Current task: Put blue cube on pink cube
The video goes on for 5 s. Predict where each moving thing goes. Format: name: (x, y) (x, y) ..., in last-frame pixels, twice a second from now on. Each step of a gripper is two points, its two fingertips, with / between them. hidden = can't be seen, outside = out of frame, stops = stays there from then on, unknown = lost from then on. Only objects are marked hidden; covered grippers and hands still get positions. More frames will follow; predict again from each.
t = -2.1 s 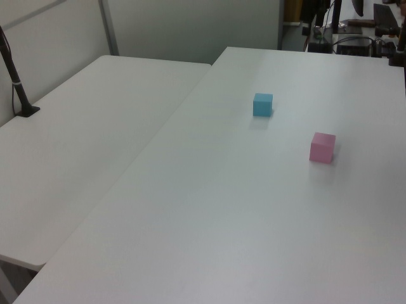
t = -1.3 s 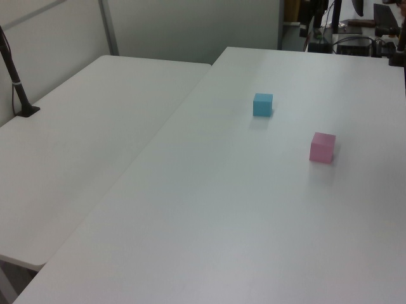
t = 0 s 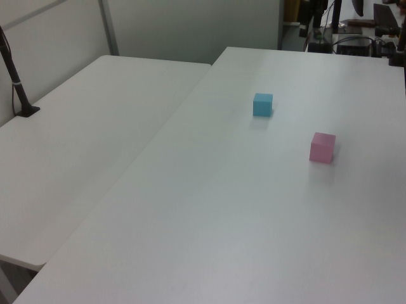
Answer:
gripper: (316, 27)/(304, 37) (316, 27)/(304, 36) (317, 22)/(304, 32) (318, 22)/(306, 32) (319, 22)/(309, 32) (319, 23)/(309, 34) (310, 36)/(303, 47) (292, 65)/(287, 75) (276, 81)/(270, 92) (271, 91)/(265, 102) (269, 95)/(264, 105)

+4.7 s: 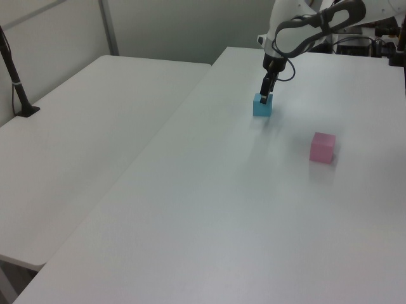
blue cube: (263, 105) (263, 104) (271, 81) (313, 56) (335, 65) (334, 96) (324, 111) (325, 120) (325, 125) (325, 129) (325, 131)
gripper: (271, 91)/(264, 103) (268, 98)/(264, 107) (272, 80)/(268, 87) (317, 44)/(314, 48) (340, 55)/(340, 59) (336, 90)/(335, 95) (328, 103)/(325, 110) (328, 113)/(325, 121) (329, 117)/(327, 125) (327, 117)/(325, 126) (328, 112)/(325, 126)

